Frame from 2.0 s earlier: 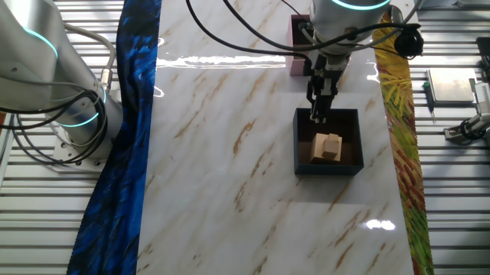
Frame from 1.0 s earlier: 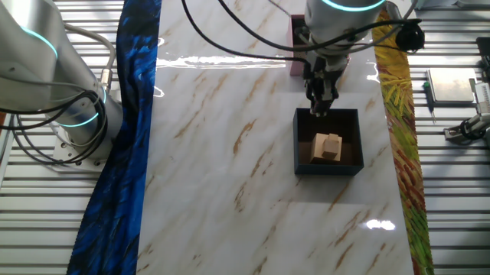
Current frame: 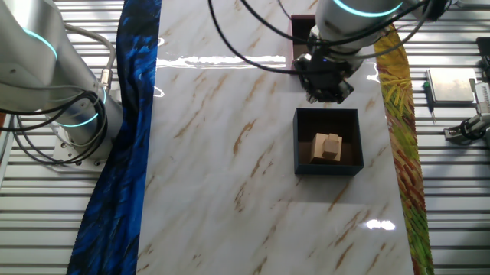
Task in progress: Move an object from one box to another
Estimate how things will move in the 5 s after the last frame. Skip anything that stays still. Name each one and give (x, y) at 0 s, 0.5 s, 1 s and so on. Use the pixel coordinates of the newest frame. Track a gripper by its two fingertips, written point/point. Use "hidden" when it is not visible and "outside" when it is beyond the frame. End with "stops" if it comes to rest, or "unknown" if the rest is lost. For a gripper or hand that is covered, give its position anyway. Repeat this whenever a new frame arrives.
gripper: (312, 99)/(312, 99) (311, 99)/(311, 99) (311, 100)/(311, 100) (311, 99)/(311, 99) (311, 100)/(311, 100) (312, 101)/(312, 101) (310, 121)/(318, 124) (321, 137)/(336, 140) (323, 138)/(341, 141) (324, 138)/(342, 141) (323, 133)/(342, 138)

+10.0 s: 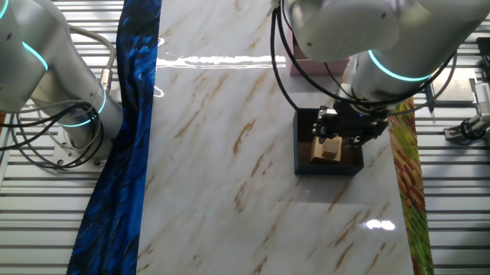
small wooden block: (331, 149) (331, 149) (331, 149) (331, 149) (331, 149) (330, 150) (332, 148) (335, 141) stops

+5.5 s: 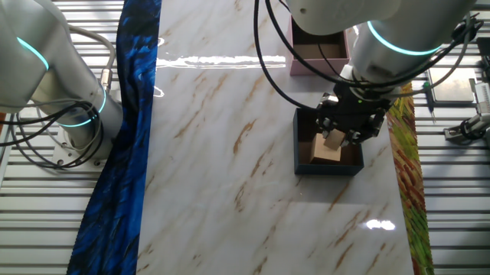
small wooden block: (335, 140) (335, 140) (335, 140) (337, 132) (342, 112) (342, 89) (341, 83) (341, 72) (340, 53) (339, 35) (334, 35)
gripper: (329, 136)/(340, 142) (328, 137)/(340, 142) (329, 137)/(341, 141) (329, 134)/(341, 138) (337, 98)/(348, 102) (335, 83)/(346, 88) (335, 84)/(346, 88) (337, 63)/(348, 67) (334, 35)/(344, 39) (333, 36)/(344, 39) (327, 35)/(337, 39)

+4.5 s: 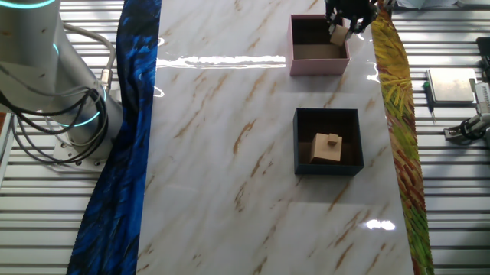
small wooden block: (339, 35) (334, 35) (323, 36) (319, 39) (317, 45) (316, 47) (316, 46) (311, 50) (311, 52) (311, 57) (311, 59)
gripper: (333, 36)/(344, 39) (327, 35)/(337, 39) (315, 36)/(325, 40) (313, 44)/(324, 46) (310, 49)/(320, 51) (310, 48)/(320, 51) (310, 48)/(320, 51) (306, 51)/(316, 53) (305, 55)/(315, 57) (305, 55)/(315, 57) (304, 51)/(318, 54)

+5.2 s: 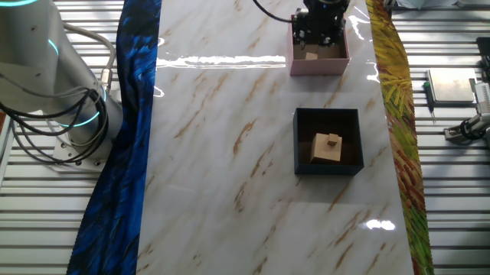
gripper: (304, 46)/(316, 49) (310, 45)/(310, 45) (310, 46)/(310, 46) (312, 52)/(312, 52) (322, 79)/(322, 79) (326, 88)/(326, 88) (327, 88)/(327, 88) (342, 113)/(347, 115) (334, 121)/(357, 124) (329, 126)/(355, 128) (320, 129)/(346, 132)

